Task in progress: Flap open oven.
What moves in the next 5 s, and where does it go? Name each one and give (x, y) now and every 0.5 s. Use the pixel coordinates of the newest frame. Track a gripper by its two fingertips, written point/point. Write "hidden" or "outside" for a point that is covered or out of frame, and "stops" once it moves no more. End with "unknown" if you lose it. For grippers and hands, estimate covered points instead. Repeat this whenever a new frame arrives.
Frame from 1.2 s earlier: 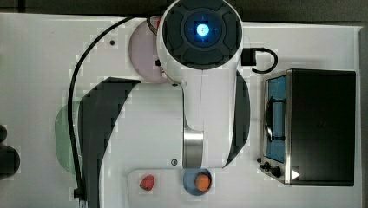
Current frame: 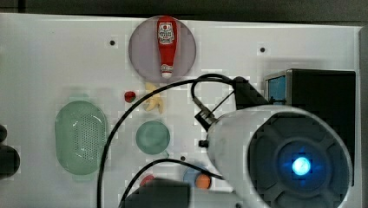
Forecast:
blue oven door with black handle: (276, 119) (276, 119) (276, 119) (276, 119) (276, 119) (276, 119) (269, 119) (260, 118) (255, 118) (249, 118) (244, 117)
gripper: (224, 143)/(214, 132) (258, 148)/(247, 139) (298, 139)/(286, 135) (301, 128)/(291, 126) (289, 126)/(279, 125) (287, 128)/(278, 127) (280, 125)/(270, 125) (254, 120)/(246, 120) (231, 120)/(224, 121) (222, 124)/(217, 125) (223, 119)/(217, 120)

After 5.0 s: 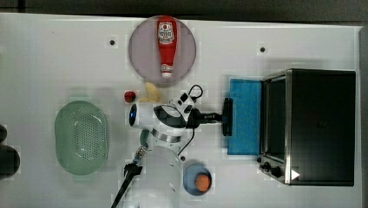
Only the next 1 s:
gripper: (223, 120)/(218, 120) (205, 106)/(199, 102) (200, 94)/(193, 83)

